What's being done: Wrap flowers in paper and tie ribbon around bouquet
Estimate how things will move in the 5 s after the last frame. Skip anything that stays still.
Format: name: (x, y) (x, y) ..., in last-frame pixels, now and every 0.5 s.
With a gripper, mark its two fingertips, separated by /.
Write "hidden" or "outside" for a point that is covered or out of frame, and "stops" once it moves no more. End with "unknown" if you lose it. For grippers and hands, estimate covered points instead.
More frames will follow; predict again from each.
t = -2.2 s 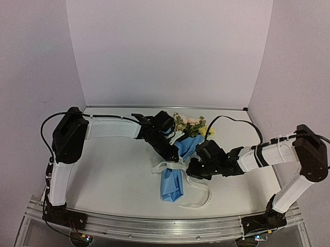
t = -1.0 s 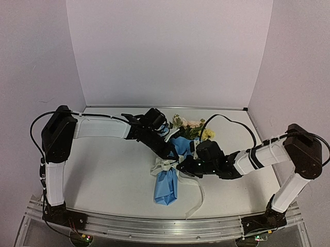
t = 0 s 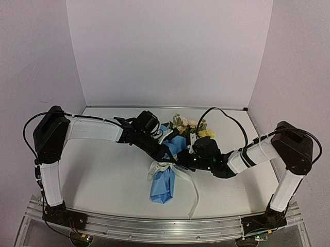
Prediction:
flower bouquet in blue paper: (176, 154) (174, 151) (172, 149) (171, 146) stops
cream printed ribbon: (174, 176) (172, 173) (170, 170) (169, 167) (167, 166) (166, 166) (165, 166) (168, 167) (168, 166) (167, 165) (166, 164)
left gripper: (175, 162)/(174, 163) (173, 159)/(172, 161) (171, 157)/(170, 159) (169, 155)/(168, 157) (166, 145)/(164, 147) (162, 135)/(161, 137) (159, 144)/(158, 145) (164, 153)/(163, 154) (163, 151)/(162, 152) (161, 147)/(160, 148) (158, 143)/(157, 144)
right gripper: (175, 158)/(176, 163) (172, 154)/(173, 159) (169, 149)/(169, 155) (166, 144)/(166, 151) (163, 147)/(164, 152) (161, 150)/(162, 153) (160, 151)/(161, 154) (163, 150)/(164, 154) (163, 149)/(164, 154) stops

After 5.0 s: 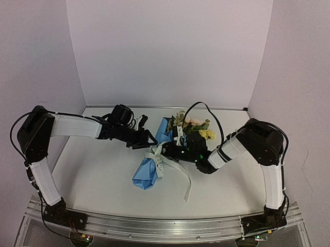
left gripper: (158, 143)/(157, 144) (157, 145)/(156, 146) (157, 147)/(156, 148) (156, 146)/(155, 148) (156, 145)/(155, 146) (156, 144)/(155, 146) (156, 143)/(155, 145) (153, 146)/(152, 148) (148, 147)/(147, 149) (144, 153)/(143, 155) (143, 161)/(142, 162)
right gripper: (162, 147)/(162, 153) (161, 146)/(161, 153) (160, 145)/(160, 152) (159, 147)/(159, 151) (160, 148)/(161, 150) (159, 155)/(160, 157) (157, 163)/(159, 165) (163, 167)/(164, 169) (172, 167)/(174, 170) (179, 170)/(181, 172) (185, 173)/(187, 175)

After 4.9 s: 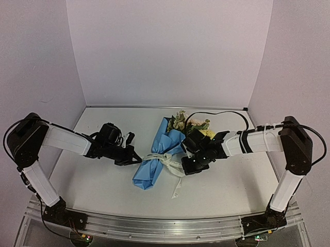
cream printed ribbon: (169, 166) (170, 165) (169, 162) (168, 162) (168, 161) (167, 161) (166, 161) (163, 159) (160, 157) (156, 157) (154, 158)
left gripper: (142, 161)/(141, 162) (144, 162)/(143, 164) (141, 145)/(140, 146) (140, 145)/(139, 146) (140, 145)/(139, 146) (141, 145)/(140, 146) (142, 145)/(141, 146) (137, 145)/(136, 147) (131, 146)/(130, 147) (124, 148)/(123, 150) (118, 152)/(117, 154)
right gripper: (184, 172)/(186, 174) (189, 173)/(191, 175) (189, 168)/(191, 170) (187, 162)/(189, 164) (182, 161)/(185, 164) (176, 164)/(180, 166) (171, 166)/(174, 169) (178, 170)/(181, 173) (187, 174)/(189, 176) (192, 173)/(194, 175) (195, 170)/(197, 171)

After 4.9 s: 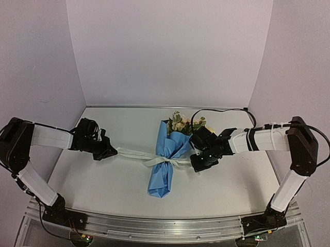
flower bouquet in blue paper: (173, 149) (173, 147) (173, 147) (175, 153) (175, 159) stops
cream printed ribbon: (154, 158) (156, 155) (158, 155) (159, 165) (160, 174) (164, 176) (168, 178) (171, 179) stops
left gripper: (118, 152)/(117, 154) (116, 148)/(115, 150) (114, 147)/(113, 149) (118, 156)/(116, 157) (120, 158)/(115, 162) (137, 160)/(134, 163) (149, 167)/(145, 170) (151, 171)/(146, 174) (152, 172)/(147, 175) stops
right gripper: (195, 170)/(197, 172) (197, 163)/(200, 165) (200, 161)/(202, 163) (200, 176)/(202, 178) (200, 188)/(204, 191) (191, 175)/(198, 178) (180, 176)/(188, 179) (177, 176)/(185, 183) (175, 176)/(183, 183) (174, 175)/(182, 182) (177, 172)/(186, 180)

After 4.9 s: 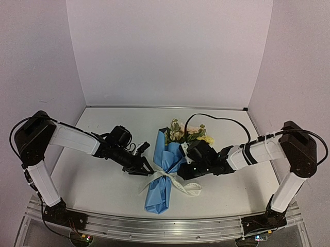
left gripper: (154, 172)/(148, 175) (156, 172)/(152, 175) (158, 172)/(154, 175) (159, 172)/(155, 175) (160, 167)/(154, 170) (155, 166)/(153, 168) (155, 180)/(153, 182) (156, 183)/(155, 185) (155, 186)/(153, 188) stops
right gripper: (177, 173)/(184, 180) (178, 170)/(195, 183) (180, 168)/(193, 184) (178, 171)/(192, 186) (180, 174)/(191, 186) (182, 172)/(193, 182) (184, 172)/(194, 181) stops

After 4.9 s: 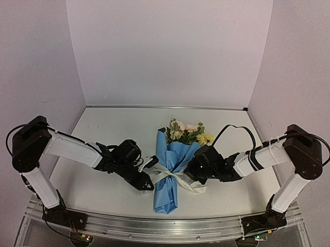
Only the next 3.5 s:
left gripper: (154, 188)/(153, 190) (148, 182)/(146, 184) (142, 182)/(140, 184) (141, 182)/(140, 184) (141, 182)/(139, 184) (141, 182)/(139, 184) (143, 181)/(141, 184) (138, 134)/(129, 127)
right gripper: (184, 171)/(195, 181) (189, 172)/(199, 181) (197, 171)/(201, 174) (202, 171)/(204, 174) (206, 171)/(208, 173) (210, 170)/(211, 172) (210, 168)/(212, 170) (213, 155)/(218, 143)

